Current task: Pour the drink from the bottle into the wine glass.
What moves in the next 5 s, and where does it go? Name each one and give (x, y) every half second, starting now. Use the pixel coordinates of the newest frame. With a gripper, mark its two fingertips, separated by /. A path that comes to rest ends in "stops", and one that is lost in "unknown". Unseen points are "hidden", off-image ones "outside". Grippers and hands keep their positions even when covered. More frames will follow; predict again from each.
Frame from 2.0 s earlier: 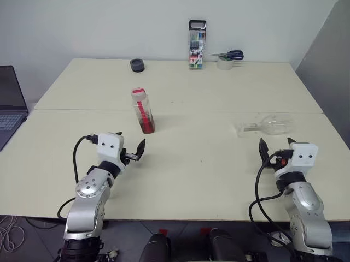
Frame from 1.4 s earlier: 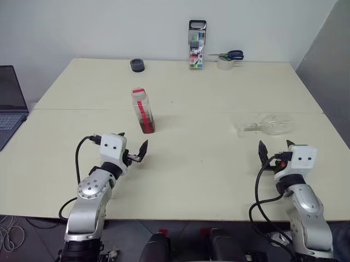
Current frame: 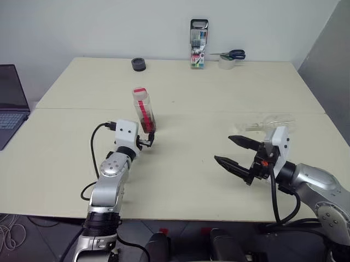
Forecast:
clear bottle with red stripe: (144, 112) (144, 112) (144, 112) (144, 111) (145, 110) (158, 117) (177, 130) (194, 136) (205, 139) stops
bottle cap with red stripe: (140, 92) (140, 92) (140, 92) (141, 91) (142, 90) (154, 99) (175, 111) (194, 117) (207, 121) stops
left gripper: (129, 125)/(154, 129) (135, 115)/(160, 117) (131, 102)/(155, 102) (134, 101)/(153, 101) (137, 99)/(152, 99) (152, 105)/(166, 108) (178, 117)/(187, 124) (198, 124)/(204, 134) (212, 128)/(215, 141) stops
right gripper: (214, 156)/(228, 137) (211, 156)/(224, 135) (206, 144)/(217, 120) (204, 142)/(215, 119) (202, 141)/(213, 118) (202, 143)/(213, 119) (212, 140)/(226, 118) (207, 134)/(224, 114) (196, 128)/(216, 111) (195, 126)/(211, 111) (197, 125)/(207, 112)

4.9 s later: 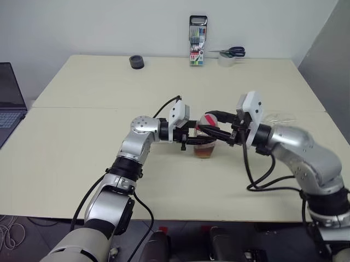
bottle cap with red stripe: (208, 121) (211, 121) (214, 121) (215, 120) (216, 122) (215, 119) (216, 118) (217, 118) (217, 119) (218, 118) (215, 116)
left gripper: (213, 127)/(217, 139) (215, 127)/(218, 139) (218, 127)/(220, 139) (218, 127)/(221, 139) (220, 129)/(222, 141) (219, 125)/(221, 138) (220, 124)/(222, 137) (220, 125)/(222, 137) (220, 126)/(222, 138) (220, 125)/(222, 138) (219, 122)/(221, 135)
right gripper: (197, 126)/(205, 113) (198, 122)/(214, 109) (198, 118)/(223, 104) (200, 113)/(216, 106) (200, 125)/(206, 113) (202, 126)/(218, 111) (203, 113)/(227, 104) (203, 109)/(220, 104) (202, 115)/(213, 107) (204, 123)/(210, 108) (205, 121)/(217, 101)

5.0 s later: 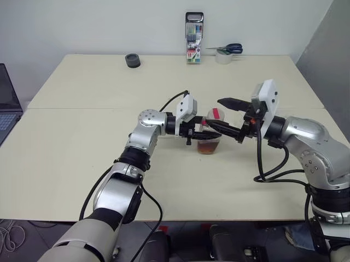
clear bottle with red stripe: (211, 133) (211, 133) (210, 133) (210, 133) (210, 133) (210, 133) (210, 133) (211, 133) (211, 133) (211, 133) (204, 131)
bottle cap with red stripe: (215, 116) (215, 114) (215, 114) (214, 115) (214, 115) (214, 115) (214, 115) (215, 115) (215, 115) (215, 115) (233, 121)
left gripper: (219, 122)/(221, 135) (219, 122)/(222, 134) (219, 122)/(221, 134) (219, 122)/(221, 134) (219, 122)/(221, 134) (219, 122)/(221, 134) (219, 122)/(221, 134) (219, 122)/(221, 135) (220, 123)/(222, 135) (220, 122)/(223, 135) (211, 120)/(215, 131)
right gripper: (205, 121)/(217, 101) (210, 121)/(223, 102) (214, 120)/(228, 101) (216, 120)/(230, 101) (217, 120)/(231, 100) (219, 126)/(230, 106) (218, 133)/(228, 112) (213, 127)/(222, 110) (209, 120)/(215, 107) (206, 119)/(212, 105) (223, 123)/(232, 113)

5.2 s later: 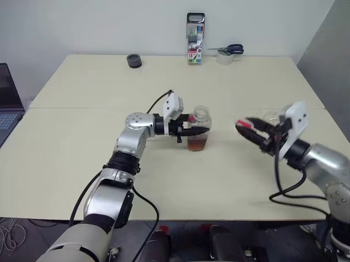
clear bottle with red stripe: (199, 129) (167, 118) (133, 110) (116, 106) (114, 106) (114, 106) (116, 106) (120, 105) (114, 106) stops
bottle cap with red stripe: (244, 125) (244, 144) (244, 153) (244, 157) hidden hidden hidden hidden (244, 157) stops
left gripper: (206, 118)/(210, 129) (169, 107)/(177, 114) (129, 98)/(142, 102) (109, 94)/(124, 97) (106, 97)/(126, 100) (106, 109)/(130, 113) (117, 123)/(139, 131) (149, 130)/(164, 146) (177, 127)/(183, 150) (179, 128)/(184, 152) (181, 129)/(185, 153)
right gripper: (235, 126)/(246, 118) (227, 140)/(239, 129) (217, 142)/(231, 127) (194, 140)/(209, 122) (185, 139)/(199, 120) (188, 141)/(203, 122) (202, 141)/(218, 130) (226, 128)/(241, 132) (246, 116)/(256, 123) (245, 115)/(258, 120) (245, 115)/(260, 116)

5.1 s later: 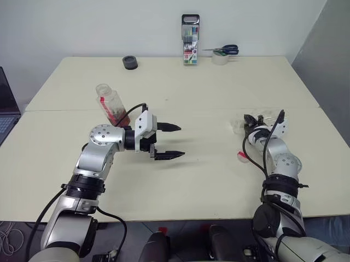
clear wine glass: (261, 122) (255, 116) (234, 108) (194, 103) (177, 116) (177, 116) (177, 116) (178, 116) (180, 116) stops
left gripper: (182, 129)/(185, 153) (181, 130)/(186, 153) (172, 130)/(180, 152) (145, 127)/(161, 144) (135, 121)/(153, 137) (135, 117)/(154, 133) (133, 117)/(153, 132) (123, 124)/(145, 135) (112, 122)/(135, 129) (105, 119)/(128, 126) (108, 114)/(130, 120)
right gripper: (245, 115)/(260, 116) (238, 119)/(251, 115) (223, 121)/(230, 119) (186, 116)/(193, 114) (171, 128)/(180, 125) (169, 133)/(183, 124) (176, 143)/(190, 129) (187, 160)/(199, 142) (186, 162)/(198, 140) (185, 162)/(196, 138) (183, 161)/(194, 136)

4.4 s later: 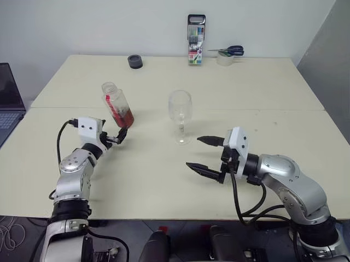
clear bottle with red stripe: (118, 105) (118, 105) (118, 105) (119, 105) (136, 97) (153, 87) (158, 81) (157, 73) (156, 70) (154, 71) (153, 72)
left gripper: (105, 120)/(127, 127) (107, 115)/(130, 121) (109, 110)/(131, 116) (112, 106)/(127, 109) (131, 99)/(144, 103) (151, 81)/(159, 90) (159, 72)/(161, 85) (161, 64)/(159, 78) (159, 60)/(157, 74) (157, 60)/(154, 75) (155, 60)/(153, 75)
right gripper: (186, 163)/(197, 139) (184, 161)/(194, 136) (181, 159)/(191, 133) (177, 152)/(189, 127) (184, 140)/(199, 117) (192, 130)/(208, 108) (197, 124)/(213, 102) (198, 121)/(214, 99) (196, 122)/(212, 100) (193, 123)/(209, 102) (188, 125)/(204, 104)

